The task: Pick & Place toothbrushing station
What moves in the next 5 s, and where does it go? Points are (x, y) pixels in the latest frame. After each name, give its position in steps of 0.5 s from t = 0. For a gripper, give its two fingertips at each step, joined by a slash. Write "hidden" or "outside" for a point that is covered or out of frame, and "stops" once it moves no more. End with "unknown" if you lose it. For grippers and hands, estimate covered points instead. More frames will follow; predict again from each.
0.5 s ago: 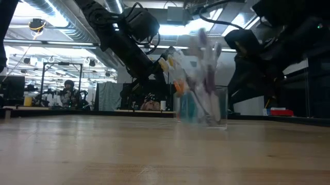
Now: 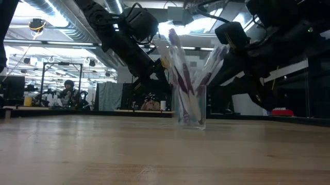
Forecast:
robot's left gripper: (171, 95)/(171, 95) (159, 90)/(159, 90) (128, 41)/(128, 41) (122, 11)/(122, 11) (98, 22)/(97, 21) (82, 26)/(82, 26) (84, 40)/(84, 39) (83, 27)/(83, 27) (84, 38)/(84, 38) (84, 44)/(84, 44) (84, 44)/(84, 43)
robot's right gripper: (208, 89)/(212, 97) (214, 95)/(219, 101) (245, 42)/(246, 51) (265, 2)/(263, 9) (263, 26)/(261, 31) (264, 46)/(263, 49) (267, 56)/(263, 59) (275, 46)/(269, 49) (267, 38)/(262, 43) stops

